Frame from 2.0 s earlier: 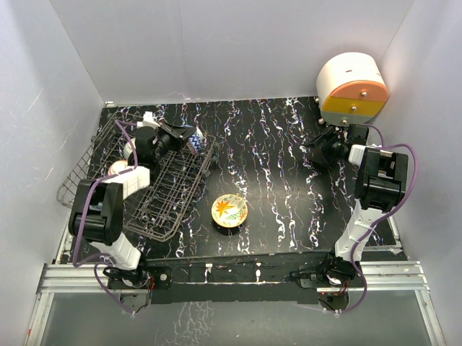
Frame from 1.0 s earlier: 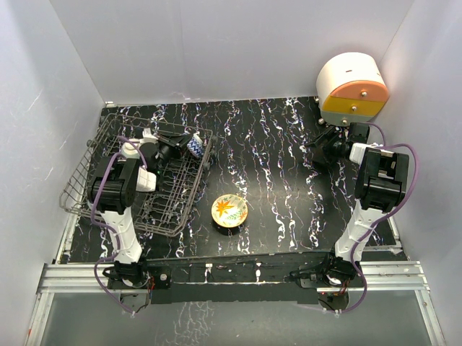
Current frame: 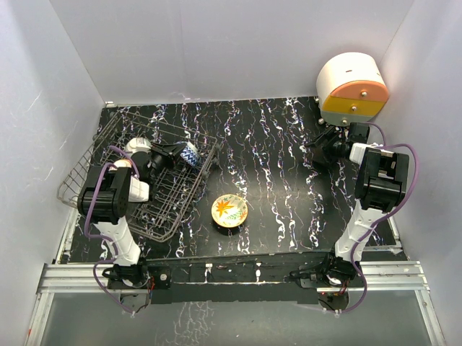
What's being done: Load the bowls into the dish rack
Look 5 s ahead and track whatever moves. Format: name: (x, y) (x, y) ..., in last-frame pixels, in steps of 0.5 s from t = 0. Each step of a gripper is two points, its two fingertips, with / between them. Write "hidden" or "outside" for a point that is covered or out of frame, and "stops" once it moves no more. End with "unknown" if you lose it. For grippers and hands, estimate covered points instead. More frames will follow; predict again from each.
robot's left gripper: (186, 145)/(185, 144) (185, 134)/(185, 134) (186, 134)/(186, 134) (187, 148)/(186, 147) (181, 159)/(180, 154) (176, 165)/(181, 150) (168, 176)/(179, 158) (185, 138)/(204, 127) (232, 189)/(250, 197) (236, 209)/(251, 220) (236, 203)/(251, 214)

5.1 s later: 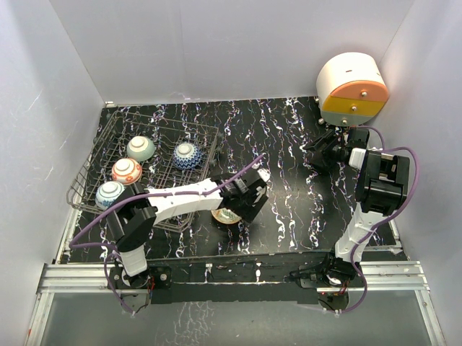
cream bowl with orange flowers: (228, 208) (226, 206) (233, 195) (199, 154) (188, 157) (186, 167) (184, 171) (179, 183) (176, 203) stops
robot's left gripper: (234, 205)/(250, 216) (236, 215)/(238, 216) (244, 203)/(244, 203) (210, 136)/(210, 136) (186, 153)/(186, 153) (181, 160)/(181, 160) (177, 164)/(177, 164) (167, 172)/(167, 171) (162, 198)/(164, 194) (152, 195)/(158, 184) (140, 165)/(155, 148)
robot's right gripper: (305, 148)/(312, 160) (305, 150)/(312, 162) (305, 150)/(312, 162) (305, 150)/(312, 162) (305, 150)/(312, 162) (305, 150)/(312, 162) (305, 149)/(311, 161) (305, 149)/(311, 161) (304, 149)/(311, 161) (304, 149)/(311, 161) (279, 121)/(292, 133)

